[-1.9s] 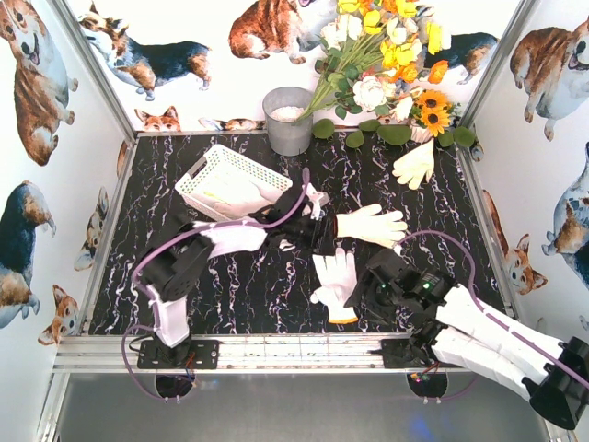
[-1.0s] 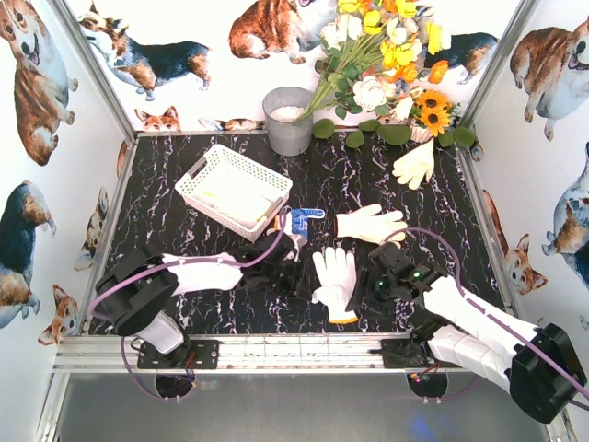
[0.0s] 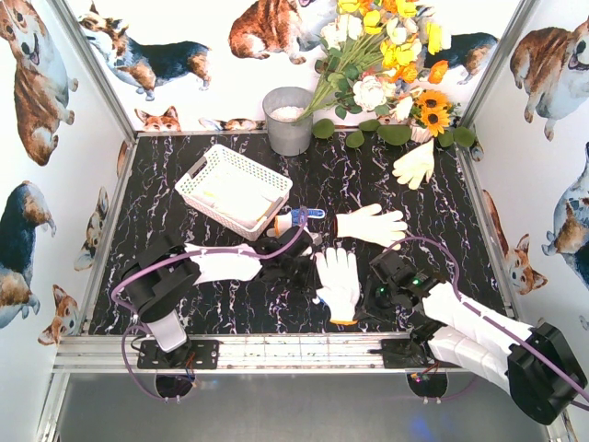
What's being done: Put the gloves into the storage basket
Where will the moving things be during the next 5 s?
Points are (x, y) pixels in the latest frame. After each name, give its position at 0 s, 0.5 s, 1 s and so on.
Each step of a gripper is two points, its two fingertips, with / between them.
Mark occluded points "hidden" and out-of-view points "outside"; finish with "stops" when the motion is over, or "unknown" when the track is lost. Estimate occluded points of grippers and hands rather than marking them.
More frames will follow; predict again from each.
white knit glove with orange cuff: (339, 285) (329, 282) (326, 284) stops
blue-dotted glove with orange cuff: (294, 227) (294, 227) (294, 227) (294, 227) (294, 227) (294, 227) (291, 228) (286, 229) (273, 231) (278, 222) (292, 224)
robot's left gripper: (316, 296)/(316, 296) (298, 269)/(300, 271) (281, 271)/(298, 279) (278, 245)/(301, 250) (280, 234)/(288, 232) (277, 234)/(285, 232) (279, 230)/(281, 229) (279, 222)/(279, 222) (262, 211)/(262, 211) (276, 214)/(276, 214) (287, 206)/(287, 206)
robot's right gripper: (355, 318)/(356, 318) (349, 314)/(350, 314) (338, 316)/(339, 316) (336, 294)/(353, 297) (341, 284)/(359, 288) (337, 280)/(354, 285) (334, 281)/(350, 286) (333, 279)/(350, 285) (315, 257)/(331, 261) (302, 245)/(319, 237) (295, 244)/(318, 230)

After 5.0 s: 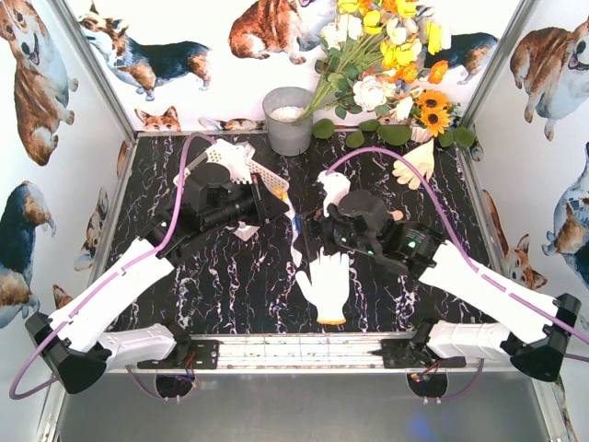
blue-dotted glove with orange cuff: (293, 224) (305, 226) (313, 232) (314, 256) (316, 270) (319, 266) (313, 257) (314, 271) (313, 273) (324, 272) (331, 263)
robot's left gripper: (288, 206)/(288, 206) (289, 208)/(295, 207) (270, 204)/(293, 207) (282, 209)/(298, 234) (304, 223)/(311, 245) (306, 239)/(306, 239) (308, 247)/(308, 247) (310, 256)/(310, 256) (311, 255)/(312, 258) (311, 250)/(311, 251) (315, 245)/(315, 245)
robot's right gripper: (294, 244)/(317, 230) (304, 222)/(304, 222) (308, 224)/(308, 224) (310, 258)/(310, 258) (311, 271)/(311, 271) (316, 269)/(318, 268) (317, 255)/(332, 240) (315, 267)/(323, 257) (318, 255)/(318, 255) (324, 256)/(325, 256) (331, 244)/(331, 244)

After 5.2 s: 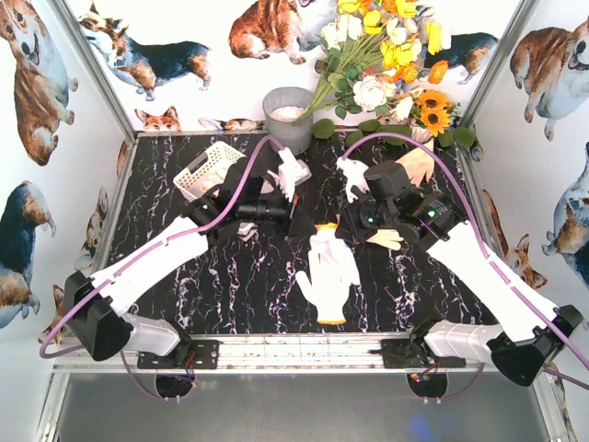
blue-dotted glove with orange cuff: (333, 255) (336, 228) (334, 223) (326, 225) (316, 213) (323, 224) (320, 244) (319, 258) (320, 265) (321, 272) (322, 277)
robot's left gripper: (317, 231)/(317, 231) (317, 206)/(317, 206) (303, 189)/(316, 196) (306, 204)/(318, 211) (313, 192)/(314, 193) (313, 201)/(313, 201) (310, 226)/(313, 228) (299, 236)/(307, 242) (298, 247)/(307, 252) (300, 250)/(309, 255) (297, 255)/(307, 259)
robot's right gripper: (336, 234)/(336, 233) (336, 209)/(336, 209) (334, 198)/(335, 198) (325, 207)/(325, 207) (321, 195)/(321, 194) (324, 215)/(325, 214) (322, 231)/(322, 231) (319, 257)/(320, 256) (328, 273)/(328, 273) (334, 289)/(334, 289) (337, 298)/(338, 298)

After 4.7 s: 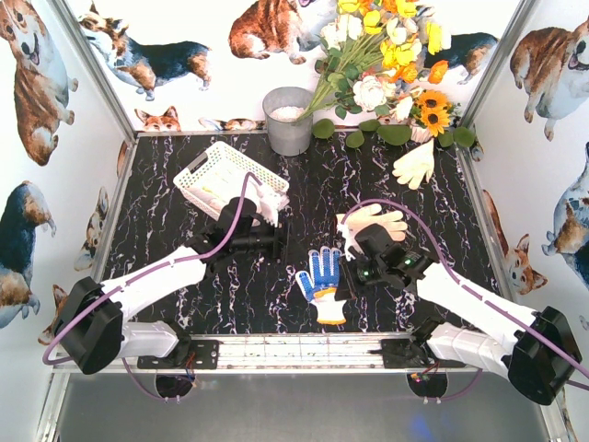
blue-dotted glove with orange cuff: (321, 275) (323, 279) (325, 283) (327, 286) (327, 286) (327, 286) (327, 286) (326, 285) (325, 283) (325, 281) (325, 277)
robot's left gripper: (299, 251)/(308, 256) (297, 258)/(308, 261) (299, 275)/(311, 276) (301, 281)/(310, 280) (304, 280)/(310, 279) (306, 279)/(309, 279) (306, 279)/(306, 279) (307, 278)/(310, 278) (307, 275)/(307, 275) (300, 273)/(300, 273) (298, 270)/(298, 270)
robot's right gripper: (336, 297)/(336, 297) (336, 300)/(342, 298) (337, 291)/(350, 287) (349, 285)/(361, 290) (349, 274)/(357, 279) (346, 275)/(351, 278) (348, 276)/(348, 276) (348, 274)/(348, 274) (345, 270)/(346, 270) (343, 264)/(343, 264) (341, 258)/(341, 258)

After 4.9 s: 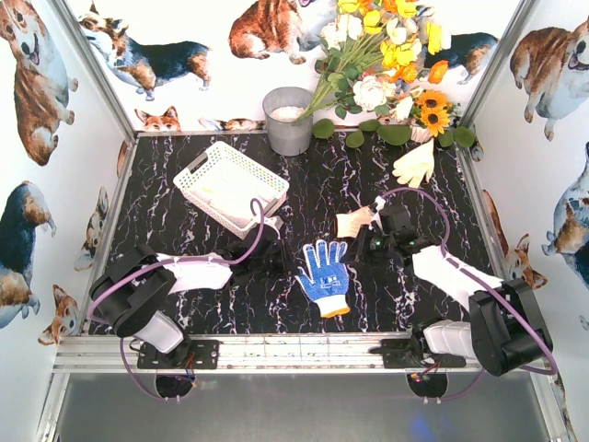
robot's left gripper: (299, 271)/(299, 271) (296, 267)/(296, 267) (295, 265)/(295, 265) (292, 265)/(292, 265) (292, 265)/(292, 265) (285, 262)/(294, 261) (315, 276)/(320, 276) (322, 281)/(326, 282) (319, 280)/(322, 281) stops
robot's right gripper: (342, 259)/(342, 259) (339, 255)/(339, 255) (334, 251)/(338, 252) (336, 246)/(336, 246) (336, 246)/(338, 247) (339, 247)/(346, 249) (339, 282)/(348, 286) (331, 296)/(341, 301) (328, 294)/(340, 302) (329, 297)/(339, 304) (336, 302)/(336, 302)

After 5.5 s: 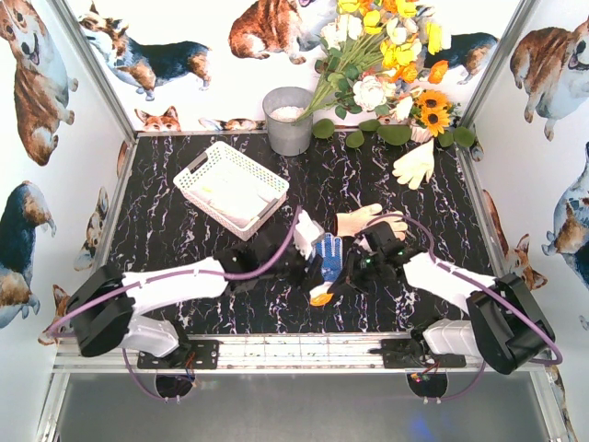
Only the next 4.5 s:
robot's left gripper: (313, 268)/(324, 281) (313, 282)/(326, 305) (322, 281)/(329, 294) (327, 285)/(327, 285) (328, 284)/(328, 284) (327, 285)/(327, 285) (322, 289)/(322, 289) stops
robot's right gripper: (330, 292)/(330, 292) (330, 286)/(330, 286) (329, 283)/(329, 284) (330, 270)/(340, 280) (337, 269)/(348, 288) (332, 266)/(342, 286) (317, 267)/(327, 283) (314, 271)/(320, 281) (313, 274)/(315, 276) (316, 261)/(316, 261)

